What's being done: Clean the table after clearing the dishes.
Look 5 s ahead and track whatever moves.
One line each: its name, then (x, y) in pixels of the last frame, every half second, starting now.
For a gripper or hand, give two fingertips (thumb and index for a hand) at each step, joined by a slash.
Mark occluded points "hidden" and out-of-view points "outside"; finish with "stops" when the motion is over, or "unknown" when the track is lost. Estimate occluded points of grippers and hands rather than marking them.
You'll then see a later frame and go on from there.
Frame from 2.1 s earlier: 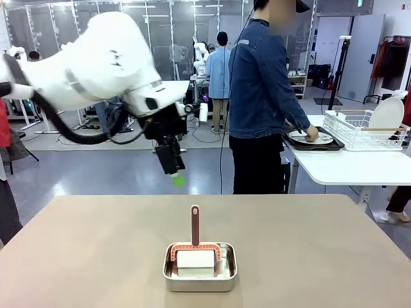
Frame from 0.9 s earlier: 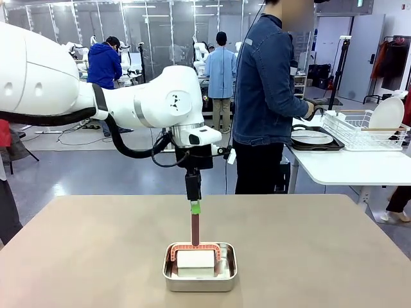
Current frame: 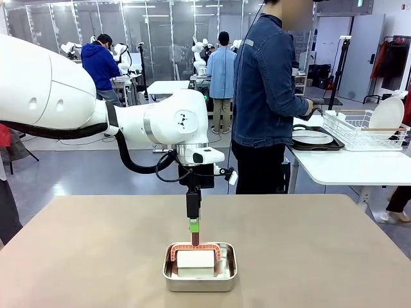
pink lint roller: (195, 245) (195, 245) (195, 246) (192, 231) (180, 209) (163, 210) (147, 211) (142, 214) (145, 219) (139, 227) (114, 229)
gray dish cloth: (312, 107) (310, 99) (299, 109) (293, 112) (299, 113) (305, 112) (312, 110) (312, 110) (309, 112) (311, 101) (308, 109)
metal utensil: (317, 102) (311, 100) (328, 102) (335, 112) (336, 116) stops
metal utensil: (308, 136) (308, 136) (308, 136) (308, 136) (308, 132) (308, 122) (308, 112) (308, 109) (309, 109) (315, 103) (306, 105)
hand on the left: (311, 102)/(313, 106) (310, 102)/(311, 106) (328, 99)/(329, 103) (329, 108)/(328, 113) (320, 116)/(317, 121) (312, 113)/(311, 118) (305, 110)/(305, 114) (303, 109)/(303, 113) (304, 110)/(305, 114) (311, 104)/(313, 107) (303, 105)/(304, 108)
robot's left gripper: (195, 231)/(198, 219) (195, 233)/(196, 229) (197, 230)/(197, 227) (196, 226)/(197, 223) (170, 167)/(167, 166) (131, 186)/(125, 187) (133, 190)/(127, 192) (134, 201)/(130, 204) (136, 205)/(132, 208) (128, 213)/(124, 217) (101, 218)/(99, 222)

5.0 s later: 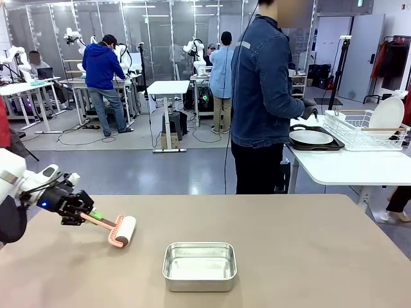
pink lint roller: (114, 229) (76, 230) (39, 227) (25, 217) (22, 203) (22, 204) (26, 199) (57, 172) (128, 168) (193, 208) (195, 226)
white plate: (311, 137) (311, 137) (311, 137) (311, 136) (311, 136) (309, 122) (320, 122) (321, 114) (324, 118) (323, 111) (368, 91)
gray dish cloth: (308, 109) (299, 105) hidden (293, 115) (299, 112) (315, 115) (318, 117) (330, 107) (316, 111) (327, 106) (305, 109)
metal utensil: (306, 105) (322, 98) (337, 110) (338, 116) stops
hand on the left: (303, 105)/(304, 108) (323, 94)/(324, 99) (342, 96)/(341, 102) (338, 107)/(337, 112) (313, 135)/(311, 142) (311, 119)/(310, 125) (318, 118)/(319, 123) (318, 114)/(316, 118) (320, 116)/(319, 121) (323, 110)/(322, 115) (371, 85)/(370, 92)
hand on the right: outside outside outside outside outside (311, 112)/(320, 114) outside (322, 107)/(330, 105) (310, 107)/(316, 109) (321, 103)/(328, 104) outside
robot's left gripper: (101, 218)/(99, 222) (65, 219)/(61, 223) (23, 215)/(17, 218) (17, 194)/(11, 196) (12, 186)/(5, 187) (14, 188)/(7, 189) (14, 188)/(7, 189) (50, 146)/(45, 143) (134, 158)/(134, 152) (189, 195)/(192, 189) (195, 213)/(197, 207)

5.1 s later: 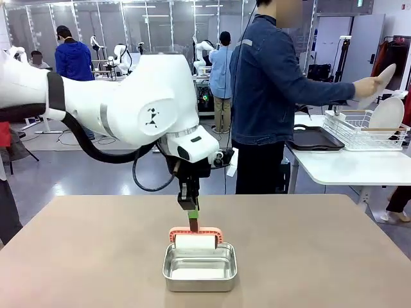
pink lint roller: (195, 229) (195, 241) (195, 247) stops
white plate: (377, 87) (376, 114) (378, 118) stops
gray dish cloth: (301, 109) hidden hidden hidden (295, 123) stops
hand on the left: (381, 80)/(380, 87) (383, 95)/(380, 102) (384, 107)/(381, 114) (322, 149)/(319, 156) (268, 164)/(261, 169) (271, 162)/(263, 167) (273, 160)/(265, 166) (247, 165)/(241, 170) (221, 170)/(216, 175) (195, 175)/(191, 180) (147, 173)/(145, 179)
hand on the right: outside outside outside outside (295, 123)/(301, 120) (292, 121)/(297, 119) (288, 119)/(293, 118) (279, 131)/(283, 131) (269, 142)/(272, 145) (259, 154)/(262, 158) (224, 172)/(226, 179)
robot's left gripper: (195, 216)/(196, 210) (196, 229)/(196, 223) (197, 235)/(197, 230) (195, 239)/(196, 218) (199, 221)/(199, 199) (187, 193)/(186, 172) (121, 167)/(112, 152) (40, 185)/(25, 184) (38, 188)/(24, 189) (26, 186)/(17, 195) outside

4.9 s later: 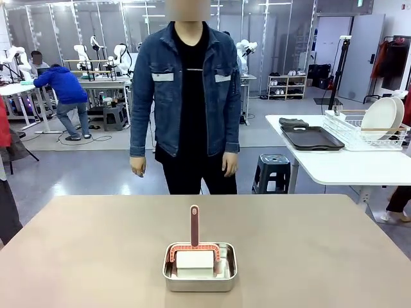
hand on the left: (144, 172)/(142, 178) (159, 176)/(158, 182) (160, 180)/(158, 186) (157, 185)/(155, 191) (154, 190)/(152, 195) stops
hand on the right: (223, 170)/(225, 177) (227, 182)/(229, 188) (228, 186)/(230, 192) (227, 188)/(230, 194) (227, 191)/(230, 197) stops

